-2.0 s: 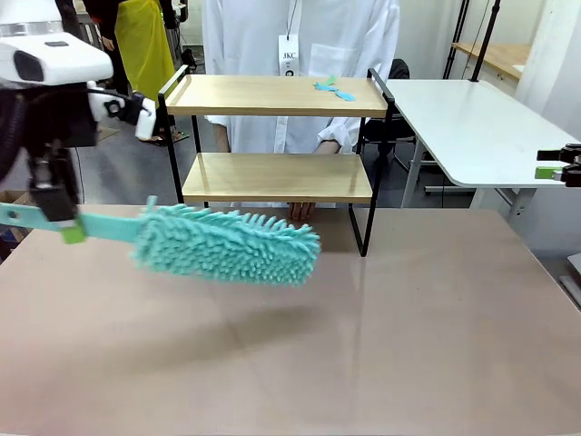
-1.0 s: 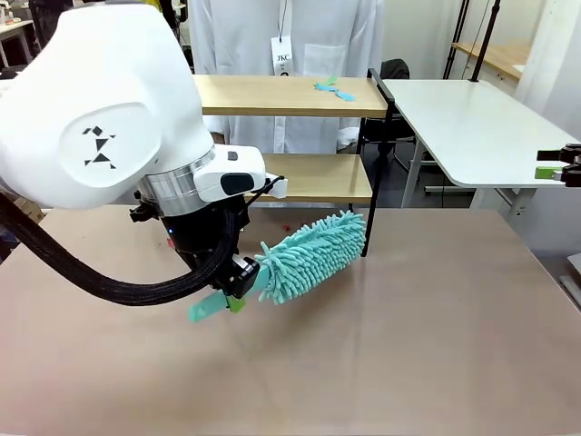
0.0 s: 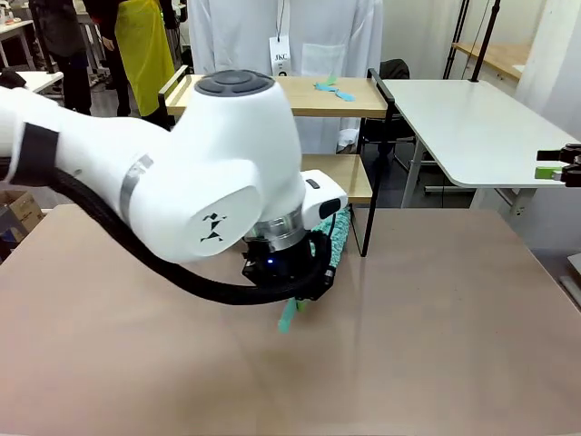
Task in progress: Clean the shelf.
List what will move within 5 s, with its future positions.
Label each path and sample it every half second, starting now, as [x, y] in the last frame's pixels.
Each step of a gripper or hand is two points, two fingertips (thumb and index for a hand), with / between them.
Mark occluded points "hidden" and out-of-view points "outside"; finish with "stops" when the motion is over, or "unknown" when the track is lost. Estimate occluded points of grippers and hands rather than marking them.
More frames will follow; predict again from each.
teal microfiber duster: [320, 254] [323, 243] [332, 238] [334, 238] [321, 234] [283, 233] [241, 236] [201, 237] [202, 233] [214, 238] [226, 242]
robot's left gripper: [305, 306]/[297, 304] [326, 294]/[318, 294] [349, 289]/[341, 289] [345, 297]/[338, 297] [330, 292]/[323, 292] [286, 292]/[278, 291] [233, 297]/[226, 296] [182, 296]/[175, 294] [191, 283]/[183, 281] [211, 279]/[203, 277] [202, 286]/[194, 283]

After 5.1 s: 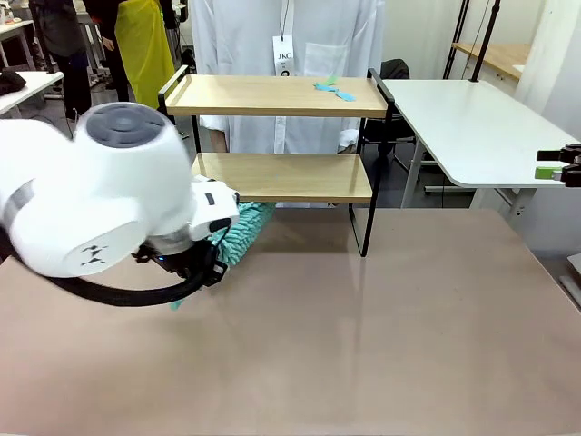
teal microfiber duster: [229, 243] [264, 246] [261, 247] [197, 259] [150, 264] [127, 266] stops
hand on the left: [238, 189]/[234, 203] [238, 189]/[234, 203] [238, 189]/[234, 203] [238, 189]/[234, 203] [238, 189]/[234, 203] [238, 189]/[234, 203] [238, 189]/[234, 203] [238, 189]/[234, 203] [239, 189]/[235, 203] [243, 188]/[237, 203] [252, 187]/[246, 201]
hand on the right: [329, 189]/[332, 203] [329, 189]/[332, 203] [330, 189]/[334, 203] [330, 189]/[334, 204] [330, 189]/[334, 204] [330, 189]/[333, 204] [323, 172]/[325, 184] [293, 87]/[287, 80] [264, 59]/[258, 56] [254, 71]/[249, 76] [255, 76]/[249, 81]
robot's left gripper: [201, 286]/[194, 283] [216, 287]/[211, 283] [187, 280]/[184, 275] [100, 269]/[101, 261] outside/[1, 230] stops

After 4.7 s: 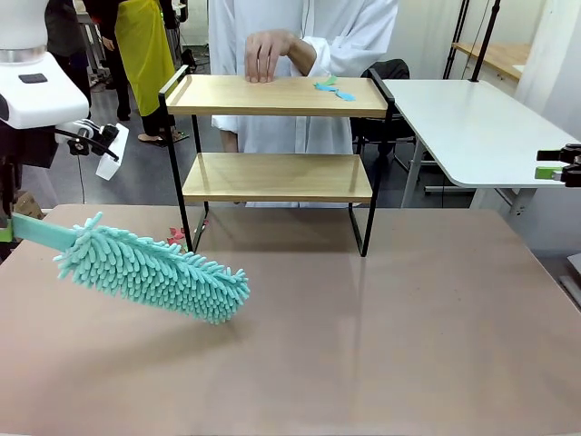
teal microfiber duster: [127, 266] [127, 266] [140, 255] [213, 180] [311, 59] [348, 25] [373, 6] [376, 13] [365, 31] [374, 52] [375, 73]
hand on the right: [255, 76]/[249, 81] [255, 76]/[249, 81] [255, 75]/[248, 80] [253, 71]/[247, 74] outside outside [326, 190]/[328, 204] stops
robot's left gripper: outside/[3, 231] outside/[3, 231] [5, 238]/[9, 230] [92, 200]/[94, 193] [203, 99]/[200, 95] [321, 29]/[310, 29] [365, 27]/[353, 28] [365, 40]/[353, 41] [380, 68]/[369, 69] [391, 83]/[380, 85] [391, 110]/[381, 111]

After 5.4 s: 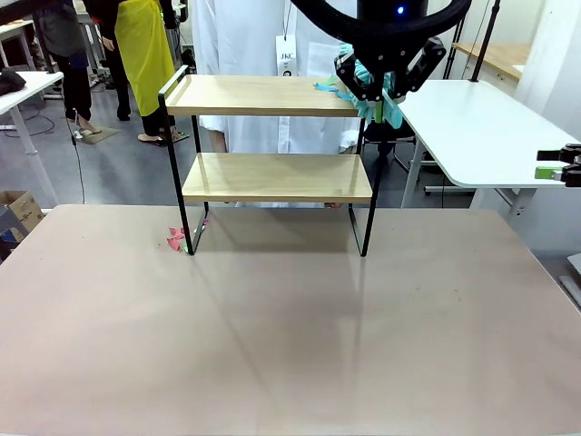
teal microfiber duster: [372, 84] [333, 85] [294, 86] [219, 90] [149, 82] [128, 66] [148, 62] [186, 36] [218, 89] [250, 141] [242, 208]
blue paper scrap: [325, 87] [298, 86] [271, 85] hidden hidden [149, 231] [156, 242] [156, 242] [156, 242] [156, 242] hidden
blue paper scrap: [345, 95] [311, 96] [277, 96] hidden hidden [170, 268] stops
green paper scrap: [330, 81] [298, 81] [267, 82] [231, 83] hidden [159, 227] stops
robot's left gripper: [391, 117]/[381, 119] [366, 123]/[357, 124] [301, 122]/[292, 122] [224, 129]/[213, 126] [143, 124]/[132, 119] [133, 95]/[121, 88] [149, 101]/[138, 95] [164, 83]/[153, 79] [164, 112]/[156, 107] [144, 166]/[142, 158] [137, 234]/[140, 227]

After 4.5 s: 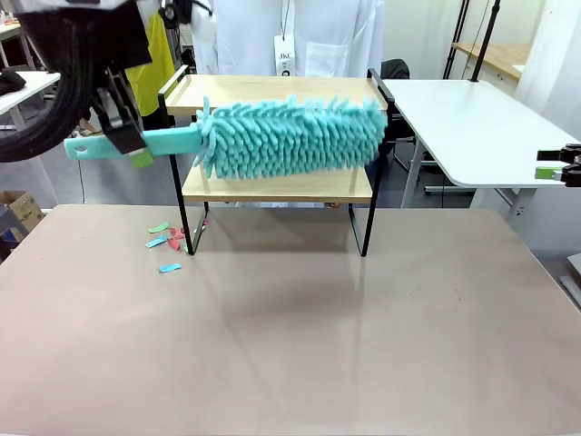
teal microfiber duster: [250, 141] [242, 208] [234, 275] [236, 270] [237, 265] [254, 254] [274, 245] [285, 240] stops
robot's left gripper: [144, 166]/[142, 158] [137, 234]/[140, 227] [133, 247]/[137, 241] [134, 246]/[137, 240] [134, 246]/[137, 240] [156, 243]/[158, 237] [174, 268]/[176, 261] [182, 261]/[184, 254] stops
robot's right gripper: [538, 158]/[537, 172] [538, 158]/[537, 172] [538, 158]/[537, 172] [538, 158]/[537, 172] [538, 158]/[537, 172] [520, 118]/[535, 137] [482, 125]/[518, 145] [423, 155]/[444, 175] [421, 157]/[442, 178] [402, 191]/[422, 212] [385, 212]/[401, 234]

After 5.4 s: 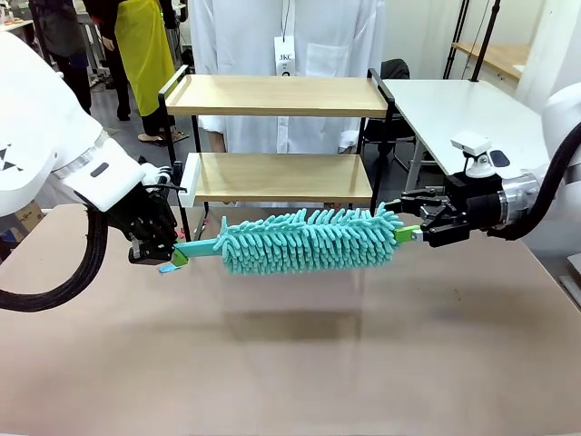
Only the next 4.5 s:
teal microfiber duster: [286, 243] [285, 244] [283, 245] [281, 244] [280, 243] [280, 244] [280, 244] [280, 244] [288, 215] [301, 172]
robot's left gripper: [183, 263]/[185, 256] [182, 263]/[184, 256] [181, 263]/[182, 256] [180, 263]/[182, 256] [180, 263]/[181, 256] [175, 265]/[180, 246] [160, 248]/[163, 217] [69, 207]/[78, 173] [58, 208]/[67, 176] [57, 209]/[66, 176]
robot's right gripper: [379, 213]/[393, 235] [357, 219]/[369, 242] [338, 228]/[349, 253] [332, 233]/[339, 250] [334, 237]/[336, 244] [335, 238]/[337, 243] [335, 239]/[337, 244] [335, 240]/[337, 244] [338, 231]/[340, 236] [394, 124]/[397, 128]

